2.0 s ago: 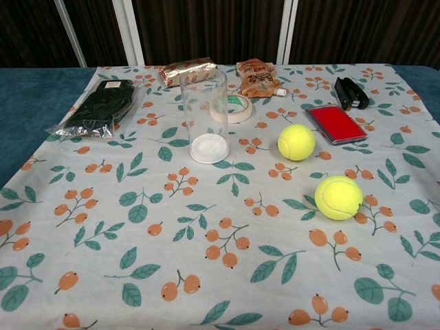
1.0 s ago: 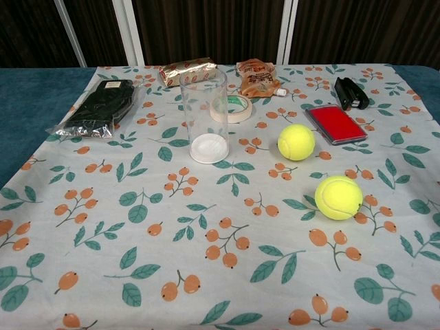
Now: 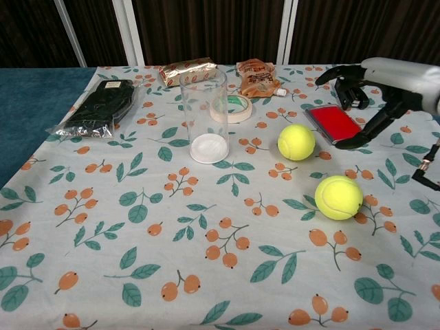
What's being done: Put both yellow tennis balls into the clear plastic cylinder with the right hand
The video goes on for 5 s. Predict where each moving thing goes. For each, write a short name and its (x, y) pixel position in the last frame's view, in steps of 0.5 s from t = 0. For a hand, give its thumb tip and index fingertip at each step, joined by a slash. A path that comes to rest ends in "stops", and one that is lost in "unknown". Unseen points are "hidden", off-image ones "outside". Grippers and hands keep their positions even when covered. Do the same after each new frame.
yellow tennis ball: (296, 142) (296, 142) (296, 142) (296, 142) (295, 142) (293, 120) (283, 57) (248, 18) (213, 29) (200, 50) (208, 79)
right robot hand: (337, 145)/(317, 83) (296, 153)/(283, 96) (294, 157)/(283, 110) (292, 157)/(283, 119) (289, 155)/(281, 127) (287, 133)/(279, 108) (276, 70)/(270, 41) (240, 29)/(235, 2) (205, 42)/(198, 13) (191, 65)/(183, 32) (196, 85)/(188, 45)

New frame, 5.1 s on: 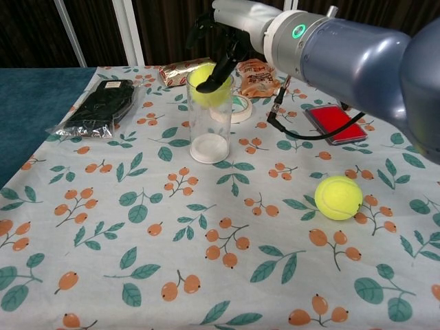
yellow tennis ball: (210, 85) (206, 136) stops
yellow tennis ball: (338, 198) (338, 198) (338, 198) (338, 198) (338, 198) (338, 198) (333, 165) (324, 105) (265, 30) (217, 41) (199, 58)
right robot hand: (198, 89)/(189, 47) (208, 74)/(199, 16) (279, 126)/(256, 64) (327, 201)/(298, 137) (334, 221)/(307, 159) (335, 231)/(311, 181) (323, 187)/(308, 152) (312, 125)/(302, 95) (251, 51)/(246, 16) (204, 63)/(199, 25) (187, 79)/(181, 43)

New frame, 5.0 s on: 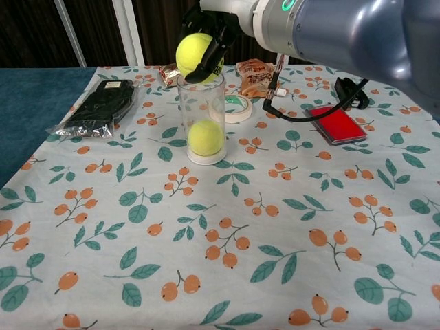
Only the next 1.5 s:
yellow tennis ball: (199, 58) (203, 107) stops
right robot hand: (187, 79)/(181, 43) (188, 72)/(179, 39) (281, 55)/(265, 13) outside

